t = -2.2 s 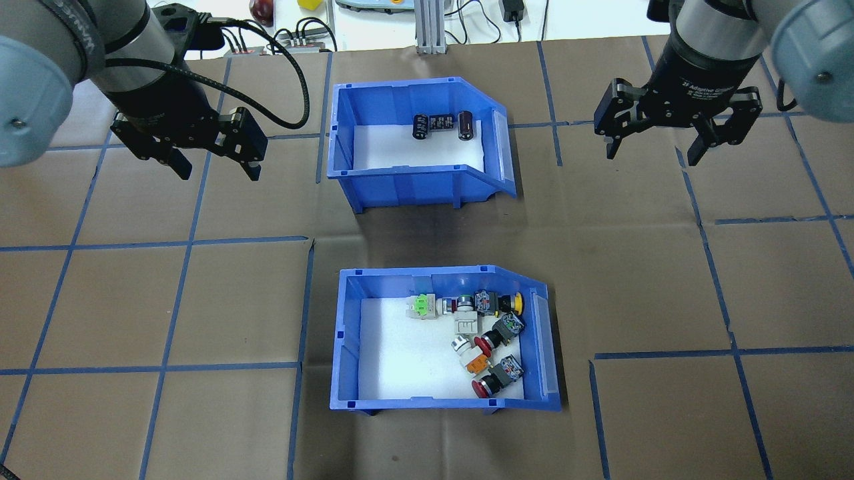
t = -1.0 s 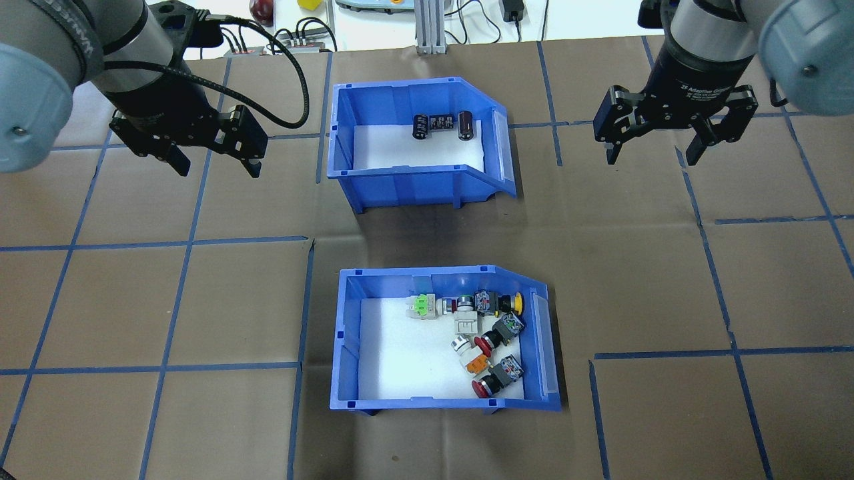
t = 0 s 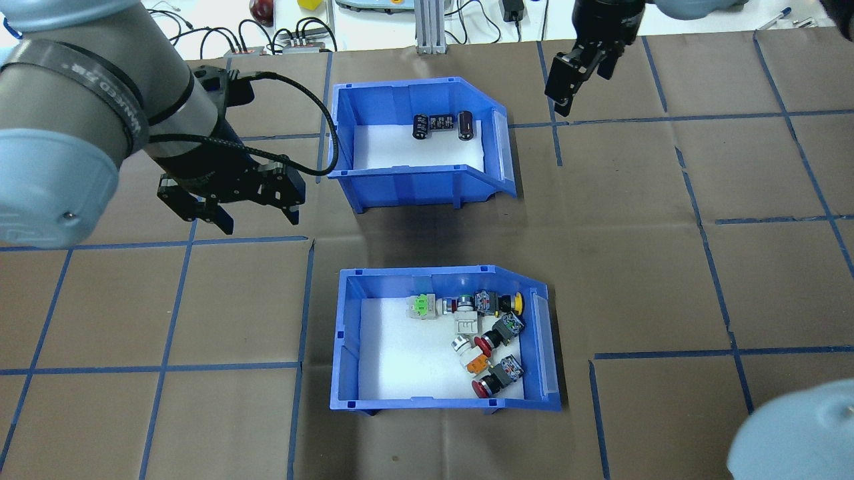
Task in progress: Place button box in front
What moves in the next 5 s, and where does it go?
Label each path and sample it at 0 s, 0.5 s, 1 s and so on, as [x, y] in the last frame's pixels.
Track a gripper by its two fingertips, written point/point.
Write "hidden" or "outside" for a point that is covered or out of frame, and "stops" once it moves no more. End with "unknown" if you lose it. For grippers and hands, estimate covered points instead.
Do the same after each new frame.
blue bin with push buttons: [444, 339] [444, 339] [444, 339] [444, 339] [444, 339] [444, 339] [446, 337] [451, 325] [441, 282] [416, 213] [445, 138]
blue bin with black capacitors: [420, 143] [420, 143] [420, 143] [420, 143] [420, 143] [420, 142] [428, 127] [472, 91] [567, 61] [666, 76] [690, 113]
robot's left gripper: [234, 230]/[294, 221] [277, 327]/[335, 297] [318, 415]/[356, 358] [368, 445]/[387, 380] [391, 447]/[404, 383] [408, 445]/[415, 389] [409, 409]/[409, 402] [416, 389]/[416, 389] [409, 347]/[409, 347] [392, 272]/[392, 272] [424, 184]/[424, 184]
robot's right gripper: [559, 112]/[598, 78] [472, 106]/[488, 65] [406, 141]/[414, 100] [395, 175]/[399, 136] [402, 193]/[405, 169] [404, 183]/[405, 181] [400, 155]/[400, 153] [452, 116]/[452, 115] [557, 82]/[556, 80] [657, 108]/[657, 106] [682, 156]/[682, 154]

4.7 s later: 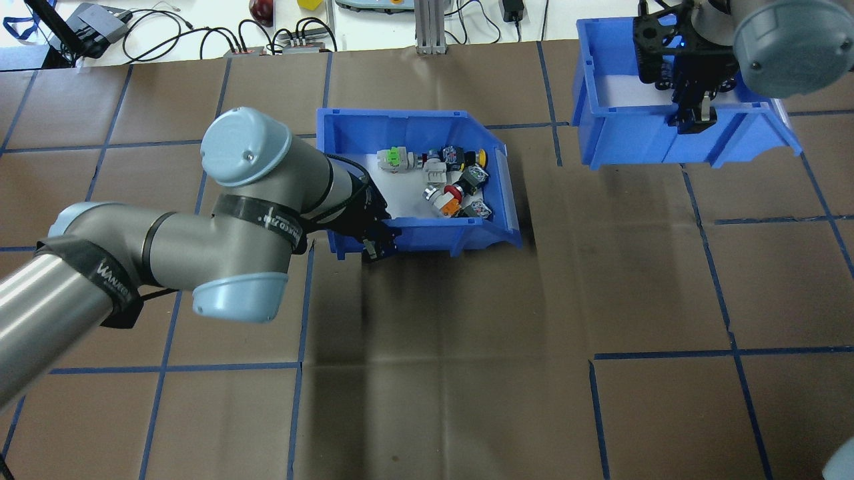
blue bin with push buttons: [418, 181] [453, 126] [456, 128] [453, 131] stops
blue bin with black capacitors: [683, 92] [693, 119] [696, 122] [698, 124] [698, 127] [696, 153] [677, 201] [641, 242] [587, 263] [527, 285] [499, 301]
robot's left gripper: [398, 236]/[398, 236] [439, 170]/[439, 170] [438, 172]/[438, 172] [431, 174]/[431, 173] [428, 191]/[423, 153] [424, 192]/[419, 150] [368, 197]/[387, 150] [284, 170]/[336, 142] [209, 163]/[272, 162] [193, 203]/[259, 205] [188, 210]/[256, 213]
robot's right gripper: [672, 127]/[672, 125] [684, 163]/[684, 161] [695, 166]/[694, 164] [695, 167]/[695, 164] [697, 168]/[696, 165] [695, 190]/[694, 188] [683, 258]/[682, 255] [633, 294]/[633, 291] [575, 318]/[575, 314] [505, 348]/[505, 344] [480, 368]/[480, 359]

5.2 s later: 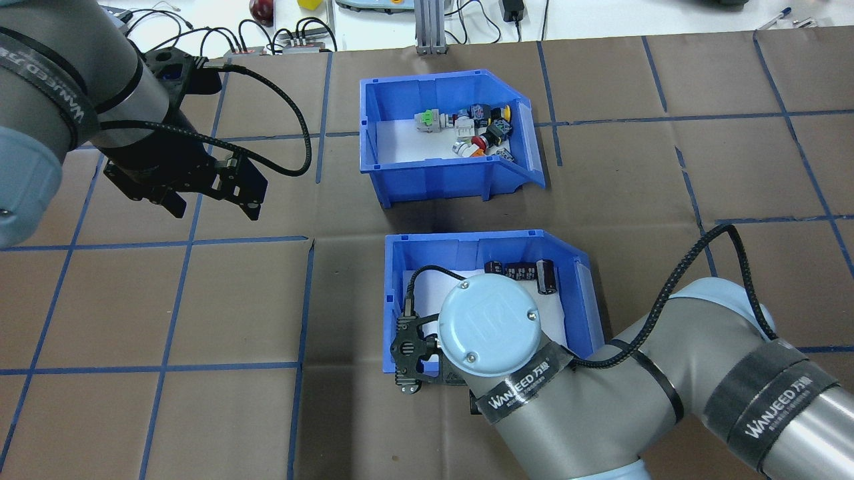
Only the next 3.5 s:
robot's right gripper: [479, 395]/[477, 340] [478, 401]/[477, 336] [475, 381]/[475, 312] [512, 299]/[533, 235] [585, 218]/[634, 177] [597, 172]/[666, 158] [596, 155]/[667, 151] [595, 155]/[666, 154]

